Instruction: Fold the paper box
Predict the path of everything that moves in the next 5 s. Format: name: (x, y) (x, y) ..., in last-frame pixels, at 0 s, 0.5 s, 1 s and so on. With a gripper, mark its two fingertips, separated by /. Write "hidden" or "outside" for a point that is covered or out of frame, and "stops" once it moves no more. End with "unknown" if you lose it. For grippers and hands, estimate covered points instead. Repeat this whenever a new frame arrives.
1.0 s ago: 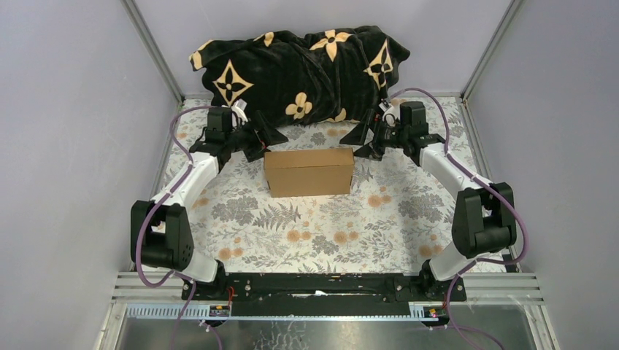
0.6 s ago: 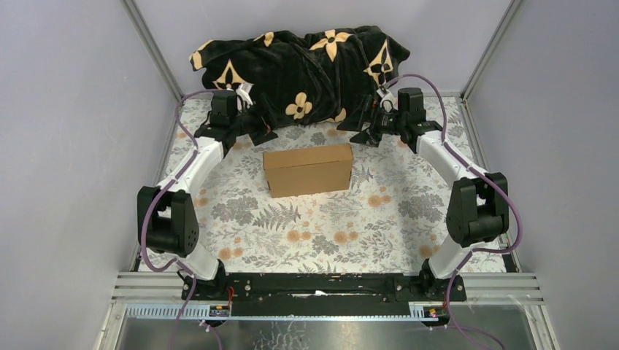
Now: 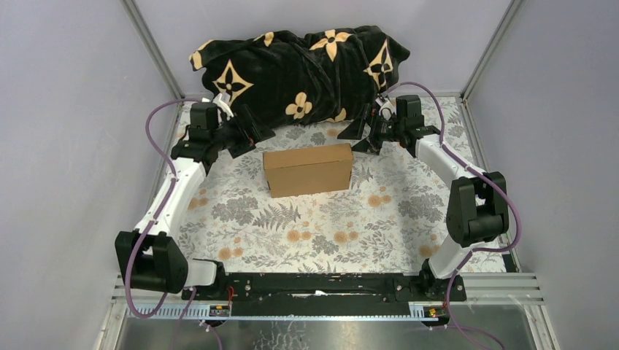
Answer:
brown cardboard box: (308, 170) (308, 170) (310, 168) (315, 162) (319, 157) (319, 179) (319, 189) stops
robot's left gripper: (255, 144)/(273, 132) (260, 164)/(276, 151) (265, 161)/(279, 147) (269, 145)/(283, 131) (277, 147)/(293, 135) (276, 189)/(296, 182) (259, 178)/(282, 172) (241, 171)/(266, 165) (221, 164)/(244, 154) (220, 166)/(242, 160) (217, 163)/(239, 159)
robot's right gripper: (339, 137)/(351, 148) (339, 138)/(352, 149) (338, 138)/(351, 149) (340, 124)/(353, 135) (344, 133)/(358, 142) (346, 184)/(363, 191) (362, 181)/(382, 184) (369, 182)/(392, 184) (399, 149)/(427, 153) (411, 179)/(438, 185) (404, 174)/(430, 176)

